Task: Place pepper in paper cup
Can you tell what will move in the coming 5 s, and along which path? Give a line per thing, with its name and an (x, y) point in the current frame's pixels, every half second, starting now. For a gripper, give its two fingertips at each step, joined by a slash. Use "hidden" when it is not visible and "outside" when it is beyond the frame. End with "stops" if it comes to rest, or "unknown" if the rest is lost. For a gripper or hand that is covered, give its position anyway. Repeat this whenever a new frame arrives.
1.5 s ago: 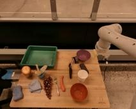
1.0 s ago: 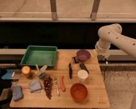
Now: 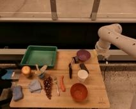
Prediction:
robot's right gripper: (93, 57)/(104, 54) (93, 57)/(104, 54) (90, 56)/(100, 52) (77, 56)/(85, 52) (74, 58)/(83, 53) (72, 60)/(80, 55) (65, 71)/(73, 65) (62, 75)/(70, 68) (60, 78)/(67, 71) (58, 84)/(65, 78) (59, 86)/(67, 79)

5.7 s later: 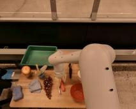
red pepper: (62, 84) (63, 83) (63, 83) (65, 79) (67, 74) (72, 67) (77, 62) (82, 63) (84, 68) (83, 70) (83, 71)
metal fork: (58, 86) (59, 85) (61, 84) stops
robot's right gripper: (61, 85)/(66, 81) (63, 83)/(64, 83) (63, 83)/(64, 82) (64, 79)/(65, 79) (66, 74)/(66, 73) (69, 64)/(70, 63) (77, 60)/(78, 59) (82, 61)/(83, 61) (83, 65)/(84, 65) (82, 67)/(83, 67) (80, 70)/(86, 68)

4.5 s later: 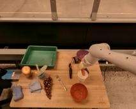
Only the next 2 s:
red pepper: (83, 70) (83, 71) (82, 73) (82, 74) (83, 75)
robot's right gripper: (82, 67)/(83, 67) (80, 70)/(86, 68) (78, 71)/(86, 69) (78, 71)/(86, 69) (78, 68)/(90, 65)

